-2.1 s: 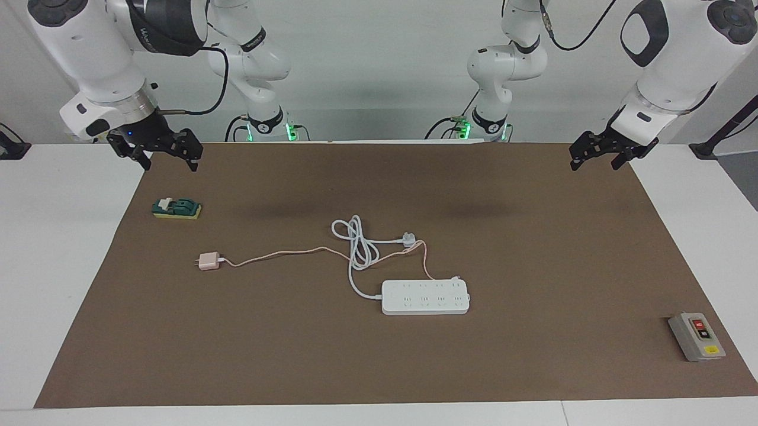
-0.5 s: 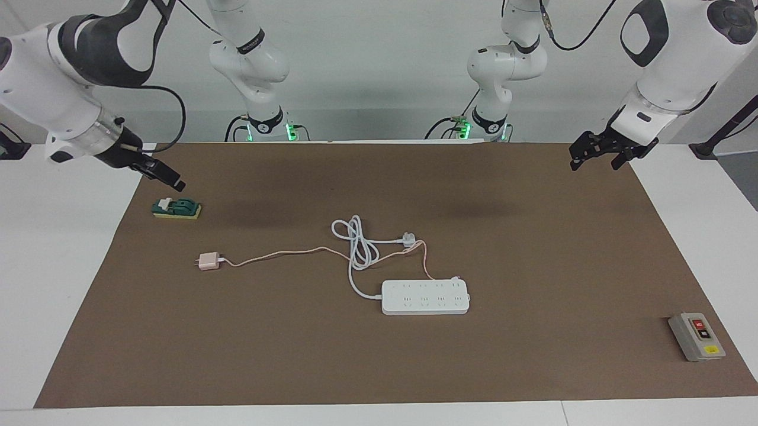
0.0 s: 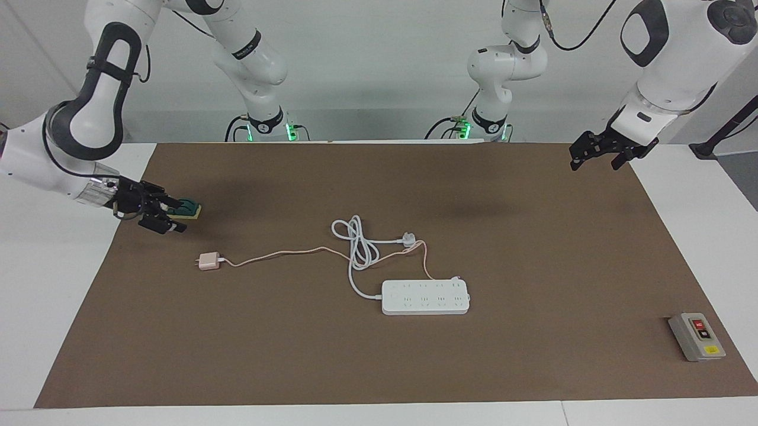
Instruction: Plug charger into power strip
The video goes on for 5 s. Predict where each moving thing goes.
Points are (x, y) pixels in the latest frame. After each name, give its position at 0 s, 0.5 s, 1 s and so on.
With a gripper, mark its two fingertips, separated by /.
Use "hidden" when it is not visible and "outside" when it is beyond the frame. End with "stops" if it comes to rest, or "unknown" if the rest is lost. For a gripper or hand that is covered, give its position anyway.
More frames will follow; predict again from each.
pink charger: (208, 260) (208, 260) (208, 260) (209, 260) (209, 260) (215, 260) (245, 259) (297, 247) (379, 235) (422, 222) (449, 215)
robot's left gripper: (575, 166)/(613, 165) (575, 166)/(613, 165) (574, 166)/(612, 166) (572, 166)/(611, 165) (575, 172)/(614, 172) (570, 174)/(609, 174) (561, 176)/(592, 182) (551, 183)/(565, 198) (524, 190)/(524, 212) (507, 201)/(496, 225) (497, 207)/(487, 232)
robot's right gripper: (179, 207)/(185, 228) (200, 224)/(199, 249) (204, 238)/(199, 264) (210, 245)/(206, 271) (214, 251)/(210, 271) (218, 257)/(216, 272) (244, 254)/(243, 271) (299, 241)/(298, 260) (383, 229)/(383, 248) (425, 216)/(428, 234) (448, 212)/(452, 228)

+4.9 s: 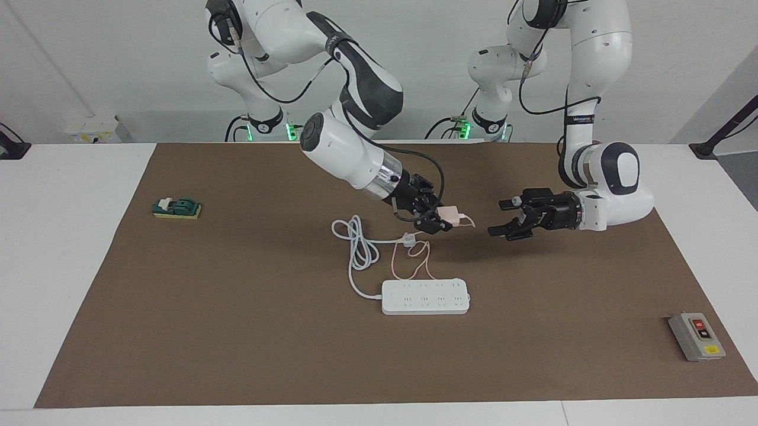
pink charger: (448, 215) (455, 216) (455, 219) (454, 220) (454, 221) (454, 222) (464, 225) (485, 232) (500, 237) (488, 250) (479, 262)
robot's left gripper: (502, 207)/(491, 231) (472, 207)/(464, 232) (470, 206)/(462, 230) (457, 205)/(449, 230) (451, 210)/(446, 225) (449, 215)/(447, 222) (460, 217)/(459, 224) (481, 224)/(483, 231) (495, 230)/(501, 238) (479, 246)/(487, 256) (486, 260)/(492, 270)
robot's right gripper: (446, 212)/(449, 228) (453, 213)/(457, 229) (452, 216)/(455, 232) (451, 215)/(454, 232) (450, 216)/(453, 233) (450, 216)/(453, 233) (443, 211)/(444, 243) (419, 218)/(417, 253) (347, 218)/(341, 254) (278, 215)/(290, 240) (208, 212)/(243, 219)

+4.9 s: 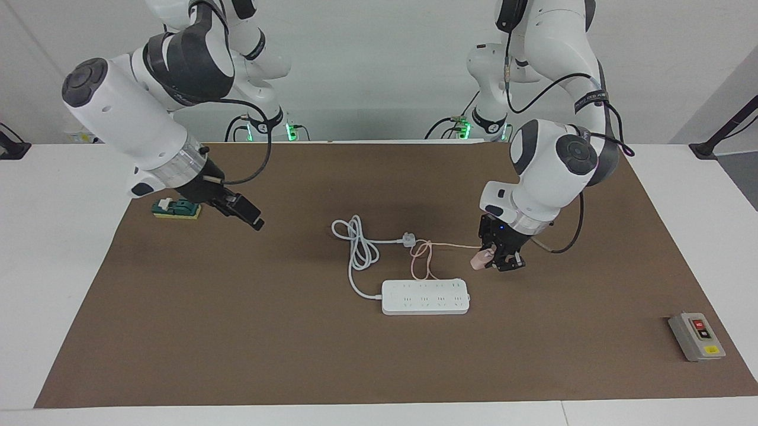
pink charger: (481, 259) (476, 270) (470, 275) (466, 276) (463, 278) (461, 278) stops
robot's left gripper: (483, 255)/(489, 266) (481, 273)/(485, 283) (477, 272)/(481, 282) (470, 275)/(473, 285) (469, 278)/(472, 287) (467, 277)/(470, 287) (463, 277)/(467, 286) stops
robot's right gripper: (229, 213)/(258, 225) (179, 190)/(222, 190) (166, 165)/(209, 165) stops

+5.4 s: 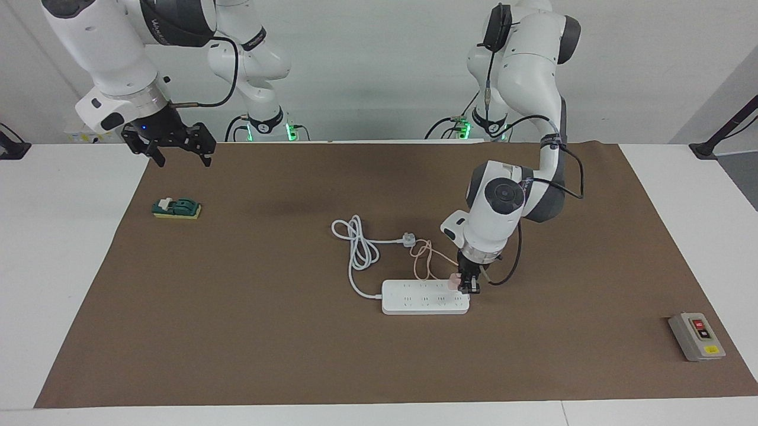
robot's left gripper: (460, 279)/(462, 289) (460, 279)/(462, 289) (460, 268)/(466, 299) (469, 223)/(486, 254) (531, 165)/(565, 192) (536, 162)/(576, 169) (547, 157)/(583, 156) (558, 156)/(593, 153) (576, 158)/(610, 152) stops

